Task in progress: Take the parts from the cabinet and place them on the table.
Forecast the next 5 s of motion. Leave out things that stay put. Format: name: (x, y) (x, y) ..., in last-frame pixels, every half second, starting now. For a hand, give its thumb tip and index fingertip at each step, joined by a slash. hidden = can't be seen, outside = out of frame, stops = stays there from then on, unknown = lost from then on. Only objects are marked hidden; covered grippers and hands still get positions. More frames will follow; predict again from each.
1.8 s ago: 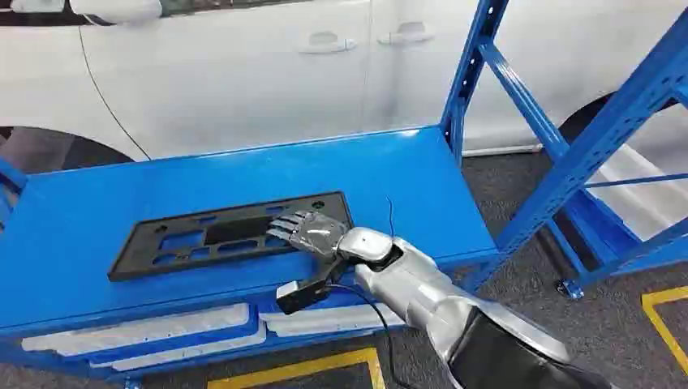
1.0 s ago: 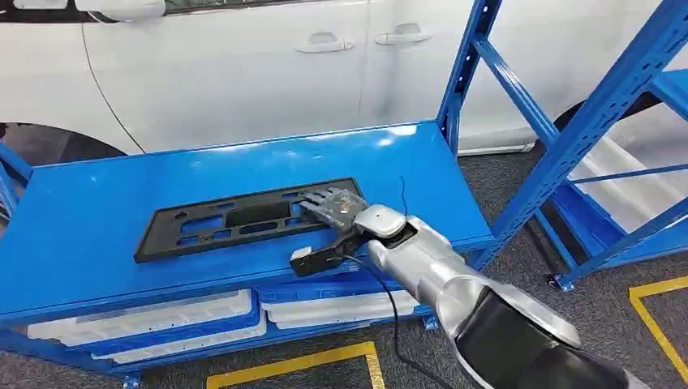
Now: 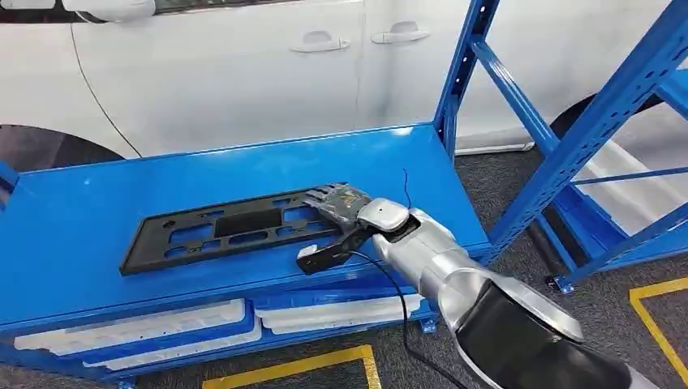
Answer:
black license plate holder: (244, 226) (239, 231) (241, 242) (239, 235) (233, 188) (256, 146) (272, 118) (272, 127) (281, 131) (313, 131) (315, 118)
right robot hand: (324, 230)/(303, 202) (300, 249)/(277, 219) (283, 258)/(263, 232) (278, 236)/(265, 220) (286, 207)/(275, 189) (309, 199)/(303, 177) (325, 200)/(325, 174) (324, 213)/(326, 184) (331, 218)/(333, 190) (349, 217)/(353, 192) (347, 203)/(353, 178)

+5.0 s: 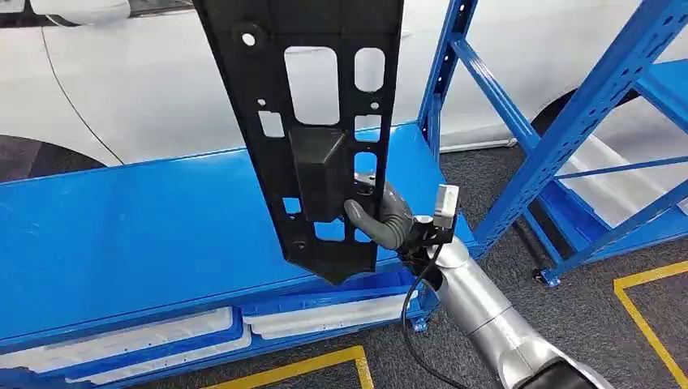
black license plate holder: (315, 118) (319, 114) (320, 109) (322, 105) (327, 105) (340, 100) (361, 88) (359, 81) (361, 80) (370, 85) (367, 96)
right robot hand: (347, 203)/(353, 178) (347, 195)/(353, 171) (347, 189)/(354, 165) (347, 186)/(354, 163) (350, 185)/(359, 161) (358, 181)/(368, 158) (376, 174)/(387, 150) (375, 168)/(387, 145) (376, 164)/(388, 141) (381, 168)/(393, 146) (379, 179)/(391, 156)

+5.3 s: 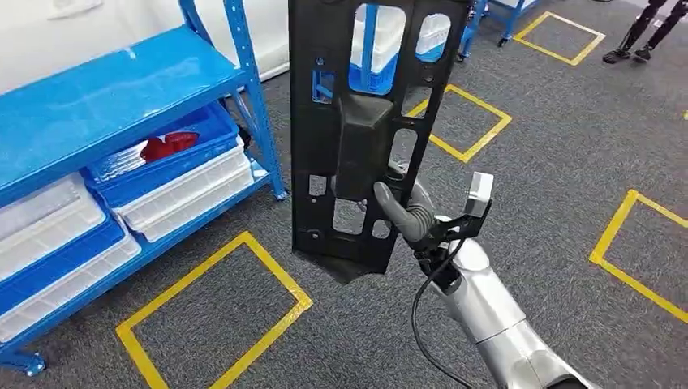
black license plate holder: (365, 102) (367, 102) (368, 109) (363, 107) (375, 103) (389, 99) (386, 100) (379, 102) (370, 107) (371, 108) (381, 109)
right robot hand: (377, 185)/(389, 162) (378, 185)/(389, 163) (379, 190)/(390, 169) (376, 187)/(388, 166) (387, 182)/(399, 163) (399, 179)/(412, 161) (398, 179)/(411, 161) (392, 181)/(404, 163) (384, 185)/(395, 166) (385, 185)/(396, 167) (393, 185)/(404, 168)

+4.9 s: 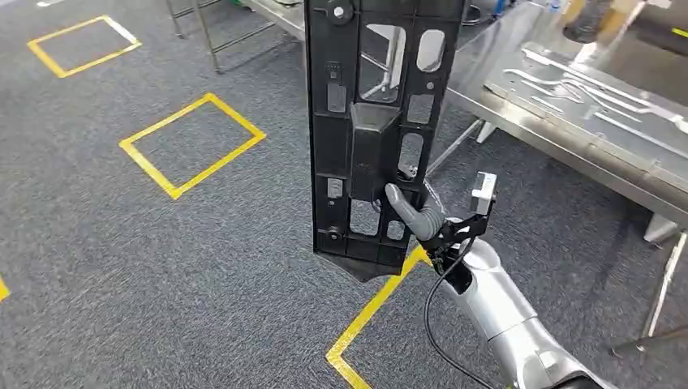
black license plate holder: (375, 111) (403, 104) (415, 106) (417, 106) (412, 103) (410, 102) (408, 101) (414, 73) (426, 48) (434, 41) (439, 46)
right robot hand: (389, 186)/(400, 169) (411, 183)/(423, 163) (418, 185)/(430, 165) (421, 184)/(433, 164) (418, 179)/(430, 161) (417, 178)/(429, 159) (416, 177)/(428, 158) (427, 147)/(439, 126) (441, 123)/(452, 104) (449, 118)/(461, 98) (455, 120)/(466, 100)

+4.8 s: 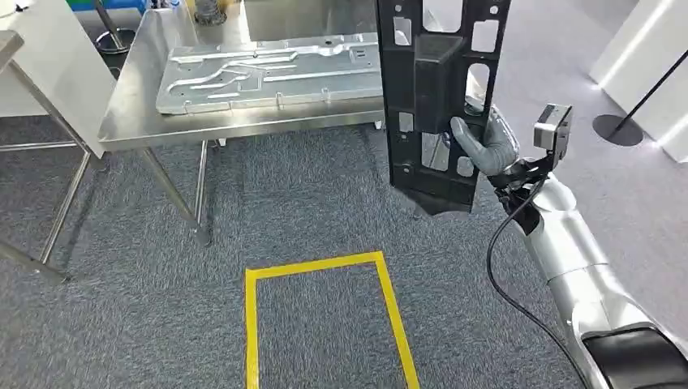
black license plate holder: (439, 44) (440, 48) (441, 53) (442, 52) (443, 56) (441, 59) (441, 60) (425, 56) (358, 128) (306, 186) (314, 194)
right robot hand: (455, 119)/(466, 99) (456, 121)/(468, 102) (456, 127)/(468, 107) (458, 126)/(469, 106) (457, 130)/(468, 110) (455, 132)/(467, 112) (456, 133)/(467, 113) (446, 127)/(457, 107) (403, 164)/(400, 144) (368, 195)/(354, 173) (372, 200)/(354, 166)

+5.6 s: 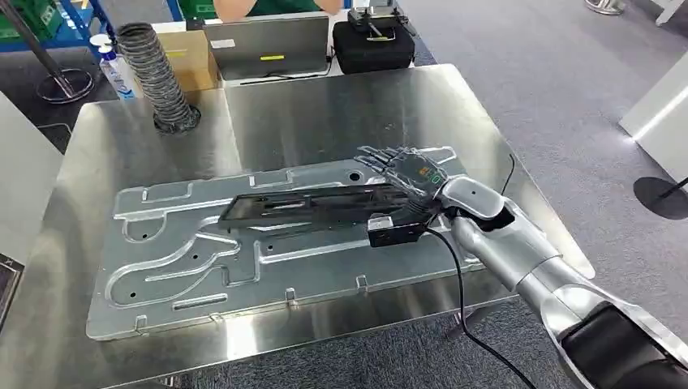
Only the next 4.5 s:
black license plate holder: (325, 204) (317, 215) (328, 193) (318, 160) (316, 136) (308, 109) (305, 97) (297, 79) (284, 56) (277, 42)
right robot hand: (376, 207)/(355, 158) (381, 211)/(360, 160) (380, 210)/(357, 159) (369, 208)/(347, 156) (365, 204)/(353, 149) (376, 191)/(370, 136) (455, 300)/(460, 268) outside outside outside

